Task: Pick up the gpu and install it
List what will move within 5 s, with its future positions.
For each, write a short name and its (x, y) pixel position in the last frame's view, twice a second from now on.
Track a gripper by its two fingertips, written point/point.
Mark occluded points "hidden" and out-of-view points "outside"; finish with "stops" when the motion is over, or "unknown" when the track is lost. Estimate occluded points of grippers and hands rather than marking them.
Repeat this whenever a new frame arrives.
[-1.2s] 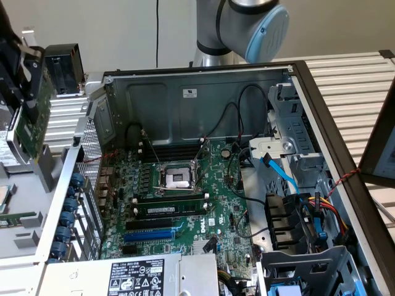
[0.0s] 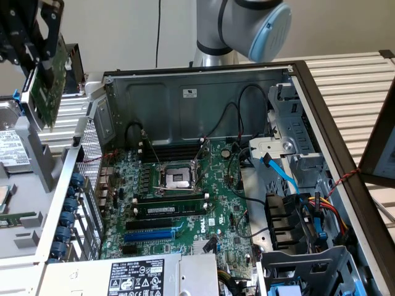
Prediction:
green graphics card with black fan: (46, 83) (53, 81) (59, 78) (66, 76) (75, 74) (90, 76) (103, 78) (116, 80) (130, 81) (146, 82) (159, 82)
gripper: (37, 96)/(23, 98) (40, 90)/(26, 91) (49, 86)/(35, 87) (58, 83)/(44, 84) (75, 81)/(60, 82) (93, 81)/(78, 82) (109, 81)/(94, 82) (125, 82)/(110, 82) (142, 82)/(127, 83) (161, 82)/(146, 83) (181, 81)/(166, 81)

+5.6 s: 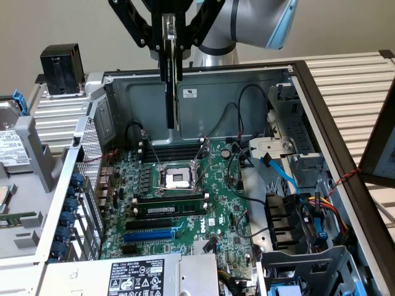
green graphics card with black fan: (172, 82) (172, 82) (172, 82) (172, 82) (171, 82) (170, 83) (169, 83) (168, 84) (166, 84) (164, 85) (162, 87)
gripper: (189, 80)/(174, 81) (189, 80)/(174, 81) (189, 80)/(174, 81) (188, 80)/(173, 81) (186, 81)/(171, 82) (184, 81)/(169, 83) (182, 82)/(167, 85) (180, 84)/(166, 87) (179, 85)/(165, 88) (178, 85)/(164, 90) (178, 88)/(165, 92)

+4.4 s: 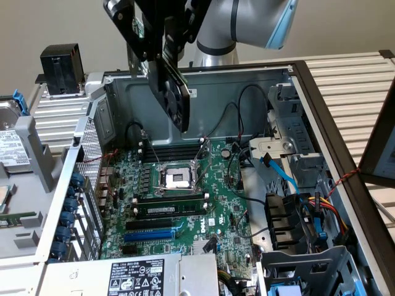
green graphics card with black fan: (164, 85) (163, 86) (161, 88) (159, 89) (158, 90) (156, 92) (155, 95) (154, 96) (153, 99) (152, 101) (152, 103)
gripper: (178, 85)/(164, 89) (178, 87)/(164, 92) (178, 90)/(166, 95) (178, 93)/(167, 98) (178, 96)/(167, 102) (178, 99)/(168, 105) (178, 101)/(169, 108) (179, 103)/(171, 110) (178, 105)/(172, 112) (178, 106)/(173, 113) (179, 107)/(176, 114)

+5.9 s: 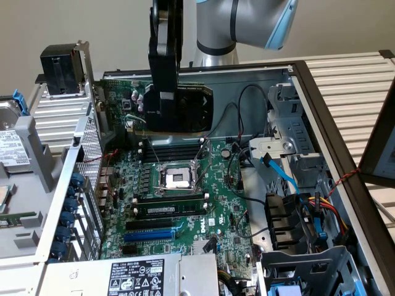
green graphics card with black fan: (152, 107) (152, 110) (152, 114) (148, 114) (146, 116) (144, 119) (142, 122) (141, 125) (140, 130) (140, 136) (140, 143)
gripper: (179, 108)/(177, 115) (180, 112)/(178, 119) (178, 114)/(176, 122) (174, 116)/(172, 124) (172, 122)/(171, 130) (171, 126)/(170, 134) (171, 127)/(170, 134) (167, 129)/(165, 136) (159, 134)/(157, 141) (158, 143)/(157, 150) (161, 151)/(159, 159)

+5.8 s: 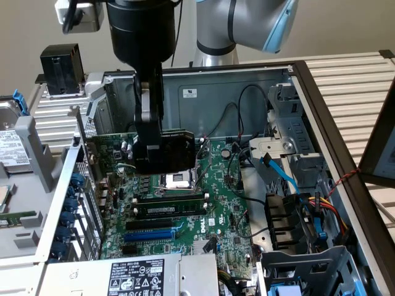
green graphics card with black fan: (140, 154) (141, 157) (142, 161) (143, 164) (142, 168) (141, 173) (140, 178) (140, 185) (140, 192) (140, 196) (140, 199)
gripper: (166, 157)/(164, 165) (168, 159)/(167, 167) (168, 161)/(167, 169) (169, 167)/(167, 175) (167, 173)/(165, 181) (166, 178)/(164, 186) (165, 184)/(164, 192) (166, 193)/(164, 202) (166, 198)/(164, 207) (166, 204)/(164, 212) (166, 207)/(164, 215)

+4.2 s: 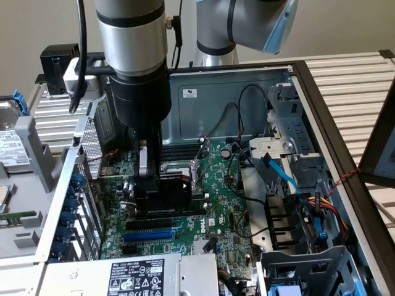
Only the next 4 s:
green graphics card with black fan: (140, 194) (140, 197) (139, 200) (139, 201) (139, 202) (139, 204) (139, 205) stops
gripper: (166, 201)/(164, 209) (166, 206)/(164, 214) (165, 207)/(164, 215) (164, 207)/(163, 216) (164, 209)/(163, 218) (164, 212)/(162, 220) (164, 212)/(162, 220) (164, 212)/(163, 221) (165, 215)/(163, 224)

